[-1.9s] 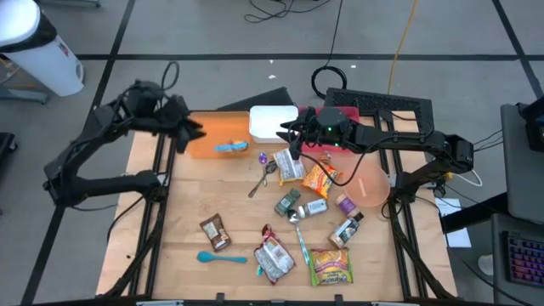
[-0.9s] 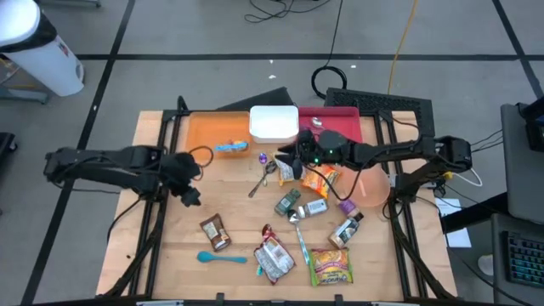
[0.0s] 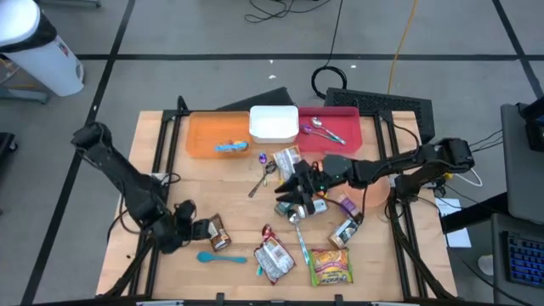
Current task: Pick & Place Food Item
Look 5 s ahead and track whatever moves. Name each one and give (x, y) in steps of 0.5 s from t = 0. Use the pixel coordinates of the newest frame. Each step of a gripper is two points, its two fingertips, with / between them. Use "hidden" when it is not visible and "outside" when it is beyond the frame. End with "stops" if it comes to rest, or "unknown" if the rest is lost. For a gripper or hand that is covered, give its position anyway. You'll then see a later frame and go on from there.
brown snack packet: (215, 232) (215, 232) (215, 232) (214, 232) (215, 232) (223, 213) (235, 184) (258, 167) (267, 171) (264, 174) (263, 177)
robot's left gripper: (204, 238)/(211, 238) (203, 242)/(211, 242) (205, 236)/(213, 235) (209, 235)/(210, 235) (210, 234)/(210, 234) (221, 217)/(221, 217) (233, 187)/(233, 187) (255, 169)/(255, 169) (263, 172)/(264, 172) (260, 178)/(260, 178) (259, 178)/(259, 178)
robot's right gripper: (276, 199)/(275, 192) (276, 198)/(274, 191) (276, 197)/(274, 191) (276, 197)/(274, 191) (275, 196)/(274, 189) (274, 187)/(273, 181) (274, 184)/(273, 179) (274, 171)/(273, 168) (273, 167)/(273, 164) (278, 149)/(278, 146) (278, 163)/(278, 160)

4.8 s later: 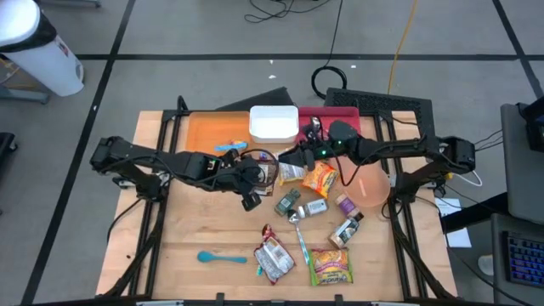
brown snack packet: (263, 177) (263, 178) (263, 178) (264, 178) (264, 178) (269, 178) (269, 174) (271, 175) (272, 175) (273, 175) (272, 170)
robot's left gripper: (259, 178)/(259, 178) (259, 177)/(260, 178) (259, 178)/(260, 179) (262, 178)/(262, 179) (262, 178)/(262, 179) (266, 182)/(268, 186) (262, 183)/(264, 189) (261, 179)/(263, 186) (271, 176)/(272, 183) stops
robot's right gripper: (278, 160)/(278, 157) (277, 162)/(277, 160) (277, 161)/(277, 161) (277, 163)/(277, 162) (278, 164)/(278, 164) (277, 164)/(277, 164) (277, 168)/(277, 168) (278, 176)/(278, 176) stops

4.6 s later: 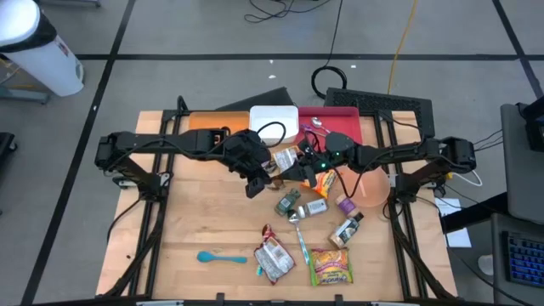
brown snack packet: (273, 175) (271, 169) (270, 163) (266, 137) (264, 115) (264, 113) (261, 109) (261, 107) (260, 108) stops
robot's left gripper: (270, 179)/(271, 182) (271, 178)/(271, 178) (271, 170)/(271, 170) (260, 131)/(260, 131) (259, 104)/(259, 104) (263, 108)/(263, 108) (260, 102)/(260, 102) (259, 100)/(259, 100) (257, 100)/(257, 100) (259, 104)/(259, 104) (260, 104)/(260, 105)
robot's right gripper: (278, 177)/(278, 177) (278, 177)/(278, 177) (278, 167)/(277, 165) (280, 131)/(281, 128) (282, 123)/(284, 120) (292, 110)/(293, 108) (300, 104)/(300, 102) stops

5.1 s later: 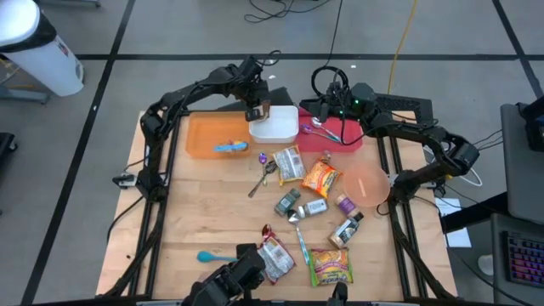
robot's left gripper: (260, 104)/(260, 105) (260, 104)/(260, 105) (261, 96)/(262, 100) (252, 79)/(254, 83) (225, 101)/(227, 105) (226, 154)/(226, 158) (214, 200)/(214, 205) (204, 232)/(205, 237) (205, 253)/(207, 258) (211, 267)/(211, 272) (211, 259)/(211, 266)
robot's right gripper: (299, 103)/(301, 101) (299, 103)/(301, 101) (299, 104)/(301, 102) (299, 104)/(301, 102) (294, 112)/(295, 109) (282, 131)/(284, 127) (277, 148)/(278, 143) (277, 182)/(276, 176) (284, 225)/(281, 217) (281, 217)/(279, 208) (279, 207)/(278, 199)

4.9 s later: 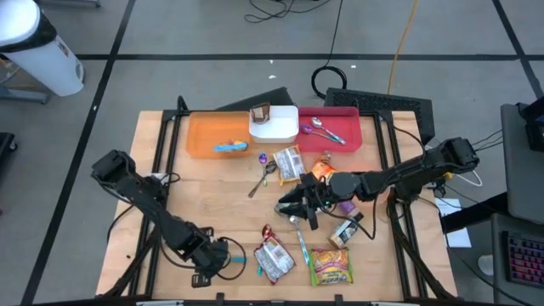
teal plastic spoon: (220, 258) (220, 258) (220, 258) (220, 257) (218, 254) (219, 251) (222, 243) (234, 221) (252, 206) (261, 201) (271, 196)
robot's left gripper: (211, 261)/(211, 267) (213, 252)/(211, 267) (212, 246)/(210, 261) (209, 245)/(208, 259) (208, 249)/(207, 256) (210, 249)/(210, 251) (216, 244)/(216, 246) (224, 225)/(225, 227) (251, 207)/(252, 208) (275, 200)/(276, 199) (283, 194)/(283, 193)
robot's right gripper: (279, 210)/(279, 202) (278, 204)/(278, 196) (278, 204)/(279, 197) (278, 204)/(279, 196) (279, 204)/(279, 196) (278, 203)/(278, 195) (277, 198)/(278, 190) (277, 194)/(275, 185) (282, 189)/(283, 177) (290, 181)/(291, 172) (291, 181)/(292, 173)

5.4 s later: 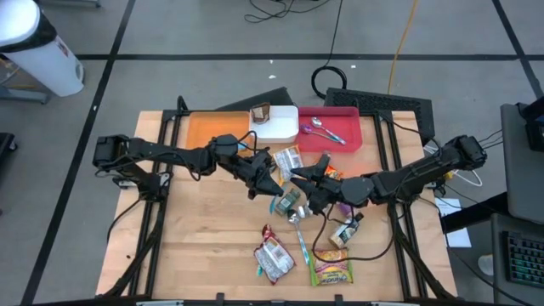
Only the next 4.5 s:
teal plastic spoon: (279, 192) (280, 192) (280, 191) (289, 183) (301, 171) (311, 153) (312, 130) (307, 132) (301, 143) (299, 151)
robot's left gripper: (282, 196)/(283, 195) (282, 196)/(283, 195) (284, 194)/(284, 193) (287, 185)/(287, 182) (284, 163)/(283, 160) (278, 147)/(275, 145) (272, 146)/(266, 146) (279, 152)/(274, 155) (282, 139)/(281, 145) (289, 134)/(289, 141)
robot's right gripper: (290, 179)/(291, 171) (290, 175)/(290, 172) (290, 175)/(291, 173) (291, 176)/(291, 174) (295, 171)/(295, 170) (307, 142)/(307, 142) (312, 143)/(313, 143) (309, 143)/(309, 143) (301, 158)/(301, 158) (298, 166)/(298, 166)

